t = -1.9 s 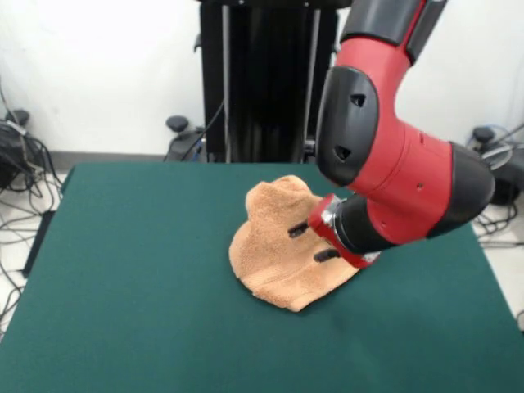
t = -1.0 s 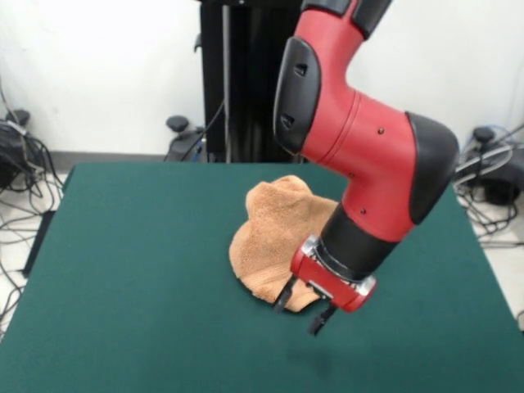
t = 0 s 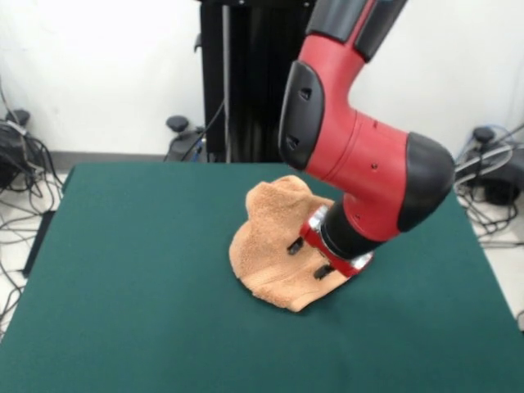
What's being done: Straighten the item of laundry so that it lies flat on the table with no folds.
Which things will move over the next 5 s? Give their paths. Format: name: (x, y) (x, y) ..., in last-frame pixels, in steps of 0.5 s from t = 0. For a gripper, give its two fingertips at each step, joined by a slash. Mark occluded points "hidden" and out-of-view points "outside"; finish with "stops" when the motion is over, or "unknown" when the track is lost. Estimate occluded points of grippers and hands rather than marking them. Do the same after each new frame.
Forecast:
gripper: (313, 274)/(292, 257) (342, 285)/(323, 266) (371, 286)/(352, 264) (329, 298)/(310, 275) (307, 295)/(291, 274) (313, 295)/(297, 275) (321, 297)/(304, 276) (331, 311)/(314, 290) (331, 314)/(316, 292) (326, 306)/(312, 283) (302, 289)/(289, 266)

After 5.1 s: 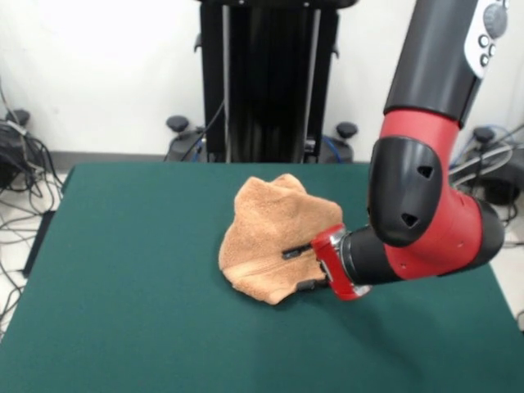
gripper: (297, 286)/(285, 264) (292, 285)/(280, 263) (292, 294)/(280, 272) (292, 301)/(279, 278) (290, 302)/(278, 278) (289, 302)/(277, 278) stops

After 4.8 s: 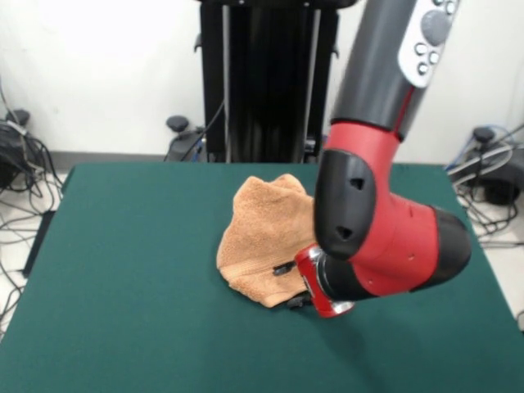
orange towel: (282, 242) (282, 242) (282, 242) (282, 242) (282, 242) (282, 242) (280, 239) (278, 237) (279, 238) (284, 237) (300, 235)
gripper: (287, 304)/(275, 280) (286, 304)/(274, 280) (286, 304)/(275, 279) (286, 304)/(275, 280) (287, 303)/(276, 279) (288, 303)/(276, 279) (284, 296)/(280, 287) (280, 290)/(280, 290) (281, 290)/(281, 290) (287, 290)/(287, 290) (309, 262)/(309, 262)

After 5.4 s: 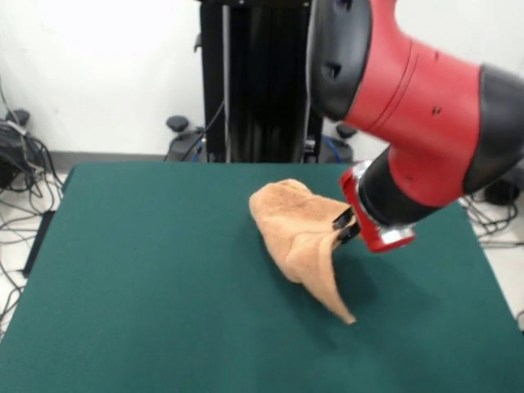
orange towel: (319, 233) (335, 240) (344, 247) (353, 252) (364, 257) (369, 260) (368, 261) (368, 262) (366, 260) stops
gripper: (329, 239)/(329, 239) (368, 244)/(368, 244) (380, 284)/(380, 284) (399, 284)/(399, 284) (426, 283)/(426, 283) (435, 288)/(435, 288) (414, 300)/(414, 300) (415, 304)/(415, 304) (415, 304)/(403, 285) (416, 306)/(401, 284) (410, 300)/(396, 277)

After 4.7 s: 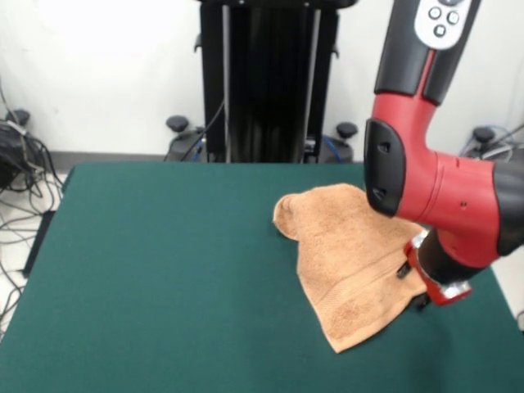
gripper: (416, 305)/(402, 283) (389, 295)/(375, 271) (243, 275)/(233, 250) (116, 235)/(103, 212) (54, 217)/(40, 196) (38, 214)/(23, 195) (50, 239)/(35, 220) (64, 217)/(47, 198) (57, 181)/(40, 161) (88, 176)/(70, 157) (149, 191)/(129, 175)

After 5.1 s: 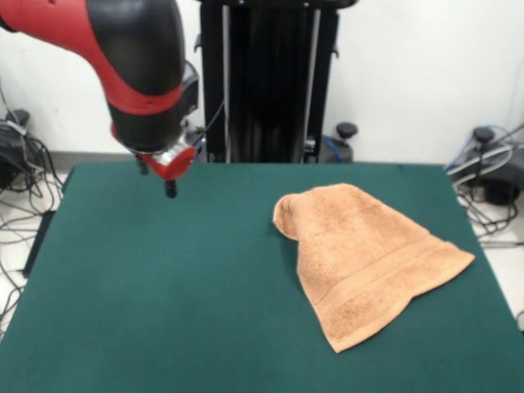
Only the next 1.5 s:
gripper: (156, 193)/(136, 176) (195, 206)/(173, 192) (227, 222)/(205, 209) (258, 241)/(234, 231)

